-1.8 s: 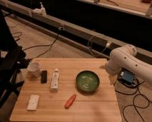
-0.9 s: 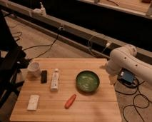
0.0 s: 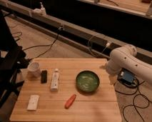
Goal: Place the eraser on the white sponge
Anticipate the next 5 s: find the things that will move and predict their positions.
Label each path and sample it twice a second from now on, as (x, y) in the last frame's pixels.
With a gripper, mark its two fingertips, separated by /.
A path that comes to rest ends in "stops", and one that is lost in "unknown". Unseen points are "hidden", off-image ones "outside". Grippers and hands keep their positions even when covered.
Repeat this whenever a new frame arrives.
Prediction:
robot's right gripper: (111, 84)/(101, 69) (111, 84)/(101, 69) (95, 80)/(81, 70) (79, 84)/(62, 77) (79, 84)/(62, 77) (69, 79)/(52, 74) (56, 77)/(38, 74) (54, 76)/(37, 74) (49, 76)/(31, 76) (44, 78)/(27, 79) (49, 78)/(33, 80)

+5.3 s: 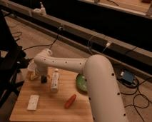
black eraser: (44, 77) (44, 77) (45, 76) (46, 75) (44, 75) (42, 78) (39, 84) (35, 91) (33, 94) (33, 99) (30, 102)
white sponge: (33, 103) (33, 103) (33, 103) (33, 103) (33, 103) (33, 103) (33, 103) (33, 103) (33, 103) (33, 103) (30, 106)
white labelled bottle: (55, 80) (56, 80) (57, 80) (59, 80) stops
robot's right gripper: (49, 78)/(33, 80) (51, 79)/(36, 80) (52, 81)/(39, 82) (47, 80)/(43, 80) (45, 79)/(44, 79) (41, 82)/(40, 82) (39, 89)/(38, 89) (32, 98)/(31, 98) (33, 98)/(31, 98) (34, 104)/(29, 105) (37, 107)/(20, 108)

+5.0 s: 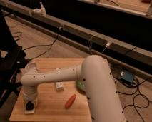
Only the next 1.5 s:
robot's right gripper: (37, 107)/(20, 108) (38, 106)/(18, 108) (40, 103)/(20, 104) (44, 93)/(26, 92)

